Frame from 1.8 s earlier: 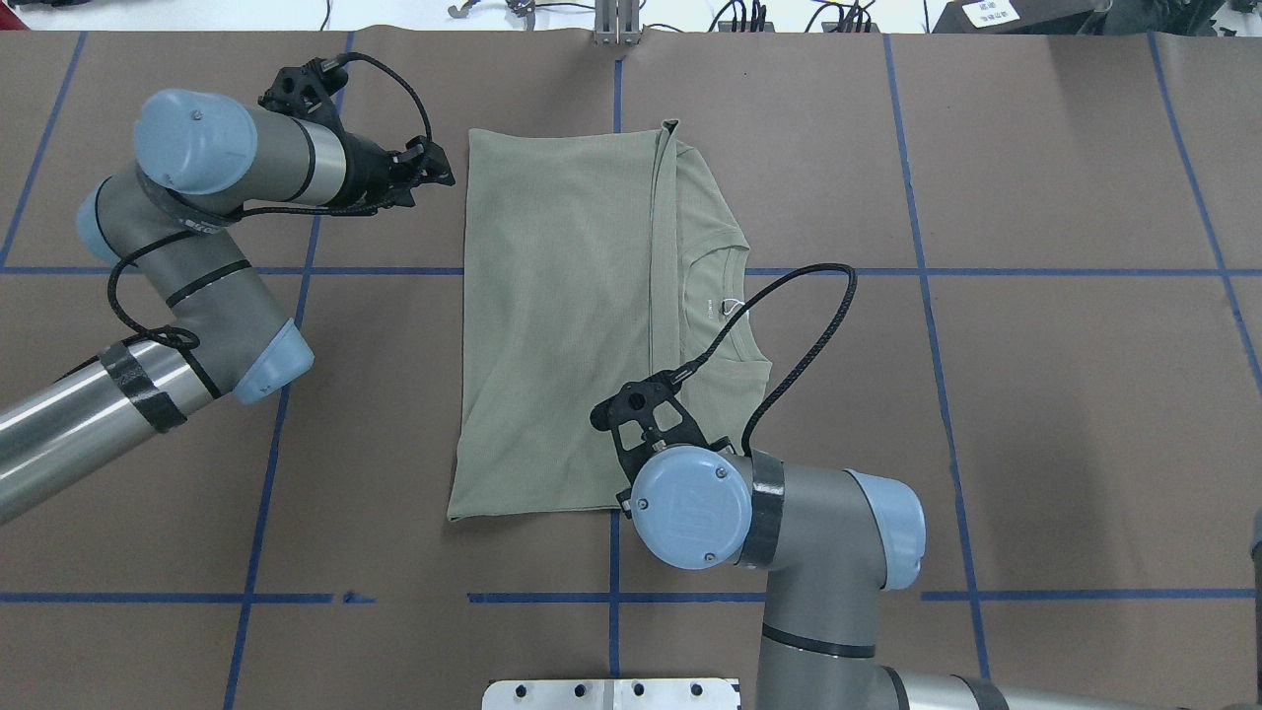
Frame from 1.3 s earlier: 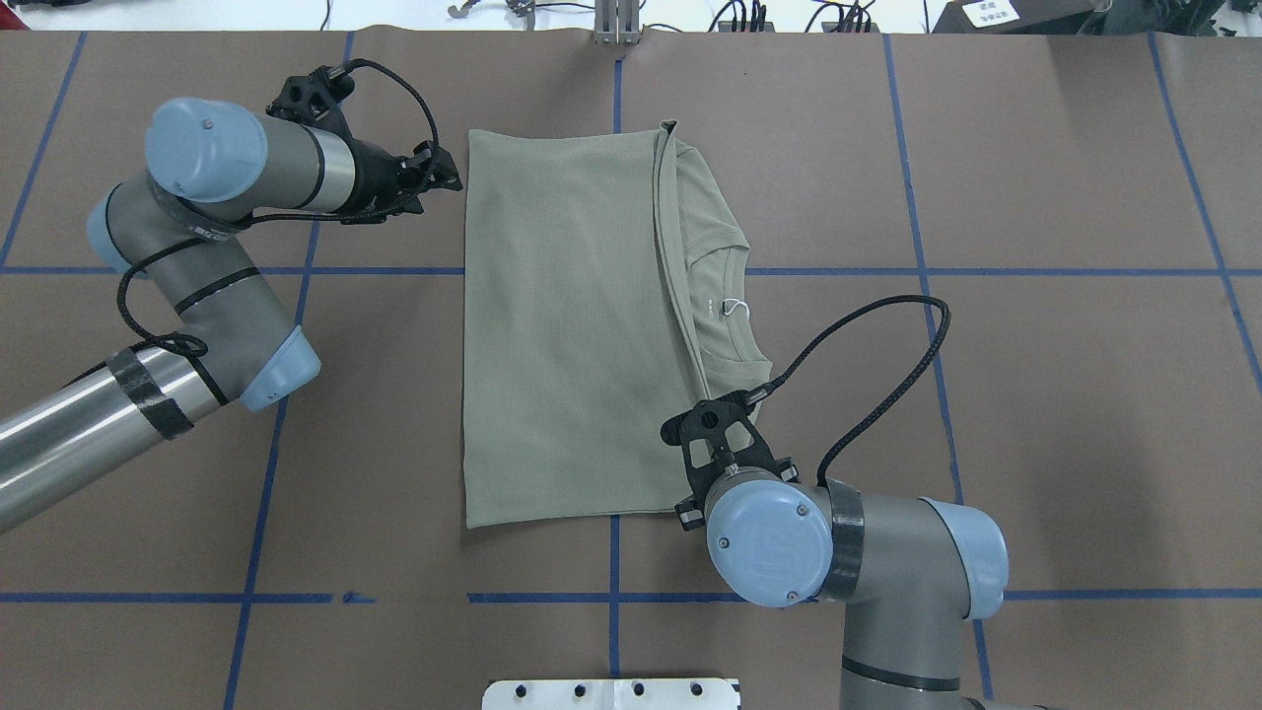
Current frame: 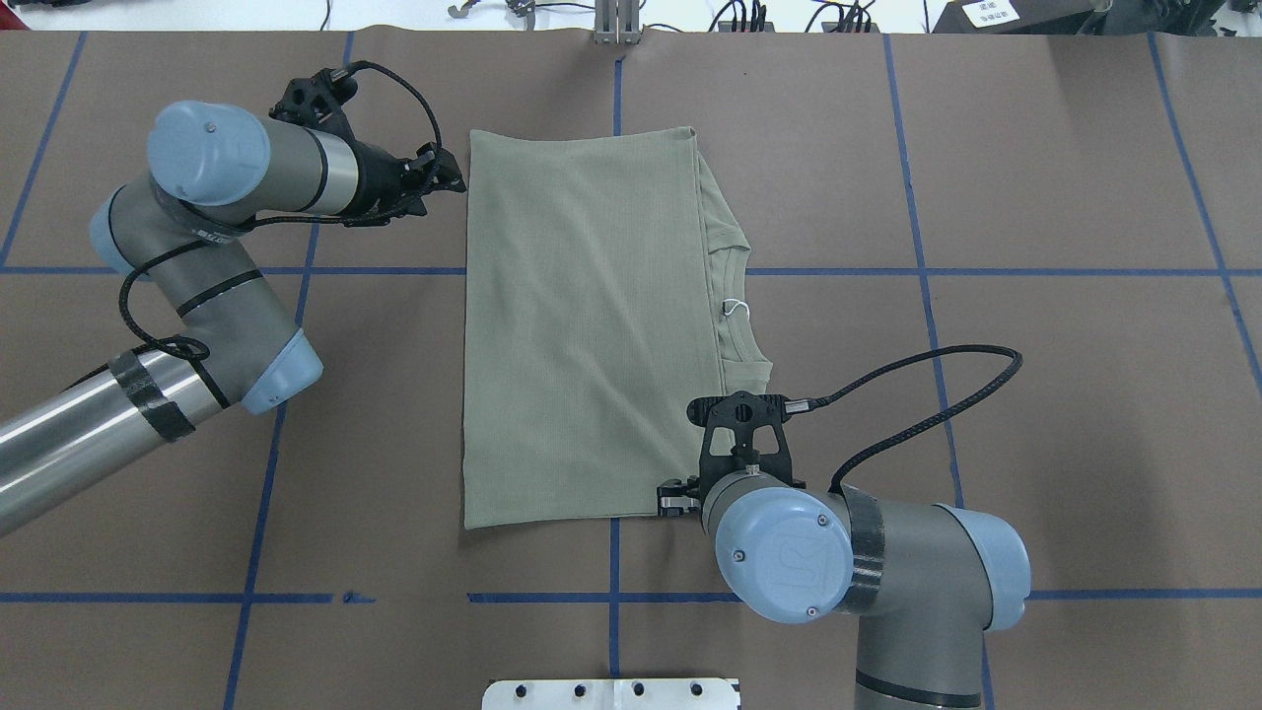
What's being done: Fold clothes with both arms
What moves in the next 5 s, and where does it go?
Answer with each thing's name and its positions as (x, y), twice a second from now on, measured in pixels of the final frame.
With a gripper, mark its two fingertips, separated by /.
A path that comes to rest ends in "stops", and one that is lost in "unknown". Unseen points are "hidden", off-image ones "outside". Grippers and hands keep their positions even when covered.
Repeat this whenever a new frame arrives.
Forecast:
robot's left gripper: (427, 205)/(463, 184) (427, 206)/(463, 184) (427, 206)/(463, 185) (427, 206)/(463, 184) (426, 205)/(462, 184) (428, 210)/(463, 187) (424, 328)/(459, 302) (433, 483)/(472, 453) (448, 533)/(485, 506) (457, 533)/(491, 509) (471, 524)/(481, 516)
robot's right gripper: (694, 485)/(740, 483) (702, 457)/(744, 480) (703, 450)/(747, 490) (697, 456)/(741, 498) (715, 476)/(721, 482) (714, 472)/(718, 476) (709, 491)/(712, 495) stops

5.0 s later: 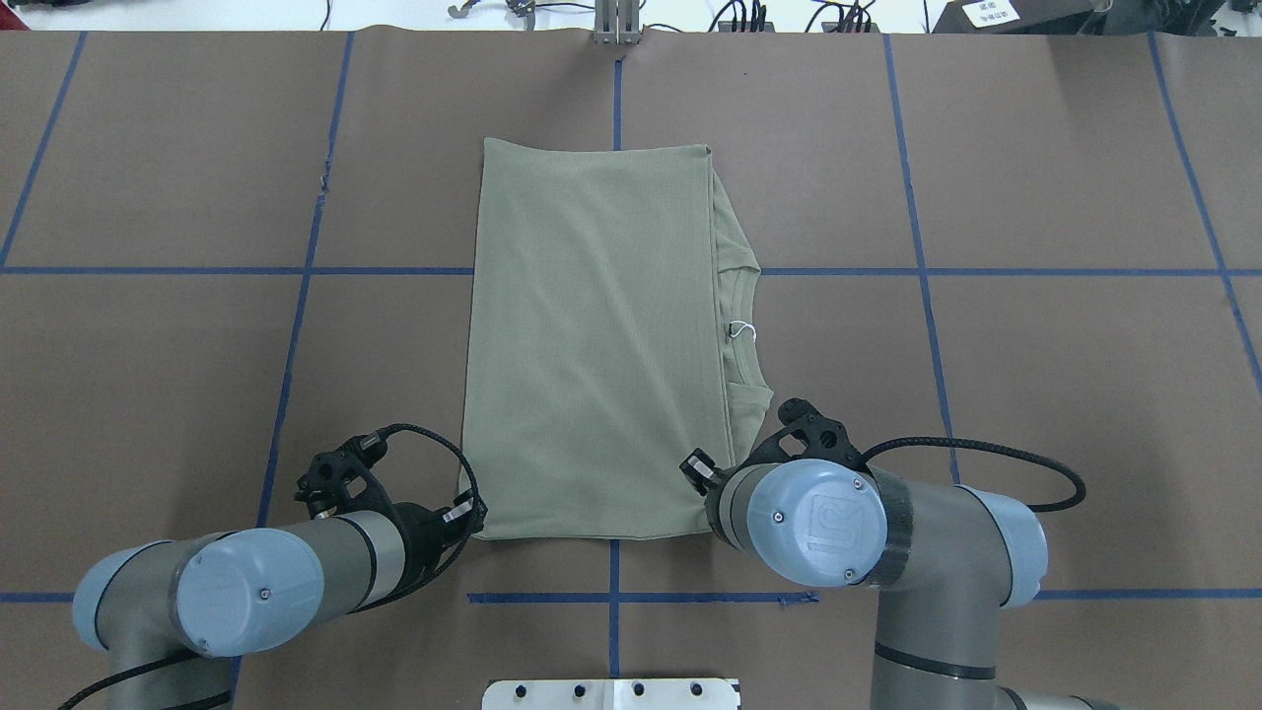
olive green shirt: (609, 347) (618, 381) (622, 375) (626, 365) (629, 354) (629, 340) stops
robot's left gripper: (473, 523)/(481, 517) (488, 526)/(490, 524) (505, 570)/(507, 568) (496, 412)/(498, 411) (500, 335)/(502, 334) (499, 260)/(501, 258) (473, 198)/(508, 180) (443, 176)/(496, 153) (383, 184)/(439, 171) (318, 192)/(377, 185) (305, 192)/(365, 185)
robot's right gripper: (714, 499)/(718, 503) (720, 521)/(724, 525) (743, 521)/(746, 526) (752, 380)/(755, 385) (738, 317)/(741, 321) (720, 277)/(723, 280) (728, 213)/(760, 235) (777, 181)/(838, 212) (806, 209)/(859, 236) (734, 292)/(742, 295) (688, 301)/(688, 301)

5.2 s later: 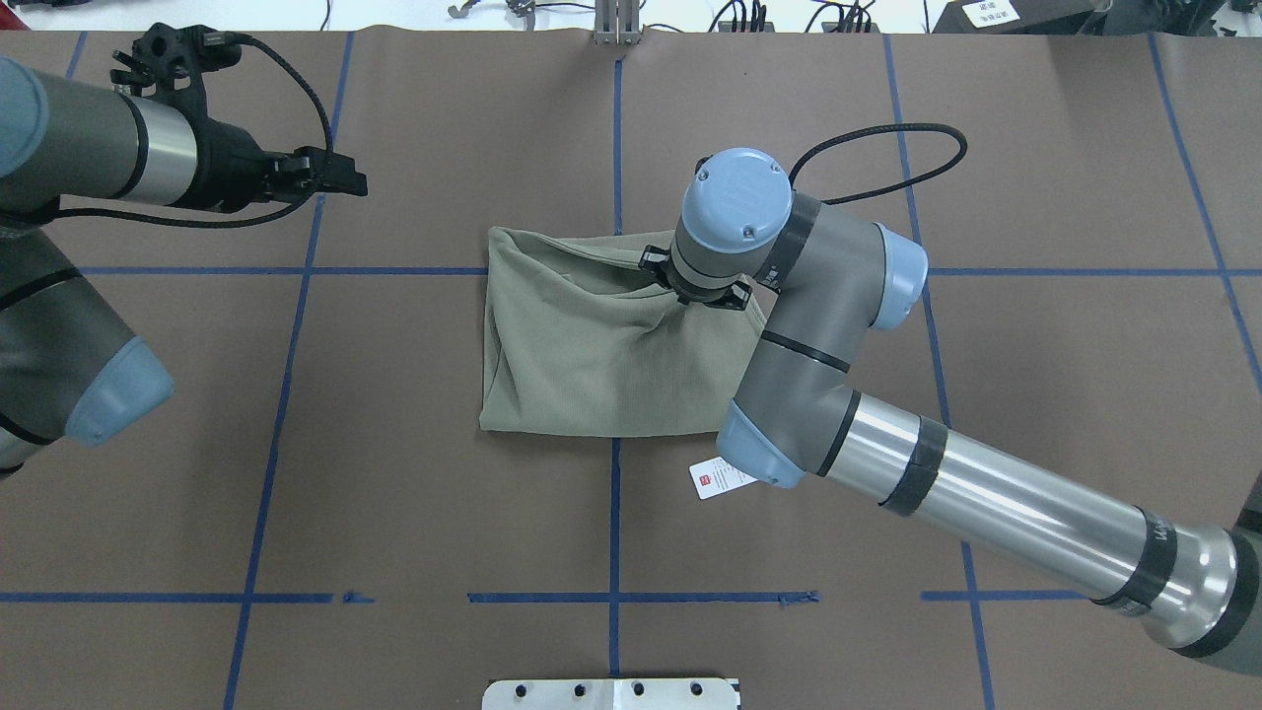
robot's left gripper: (304, 192)/(364, 185) (298, 190)/(358, 182) (282, 200)/(343, 193) (202, 186)/(265, 192) (18, 142)/(85, 167) outside outside outside outside outside outside
robot's right gripper: (684, 296)/(684, 296) (691, 251)/(691, 251) (732, 176)/(732, 176) (856, 165)/(856, 165) (1071, 179)/(1071, 179) outside outside outside outside stops

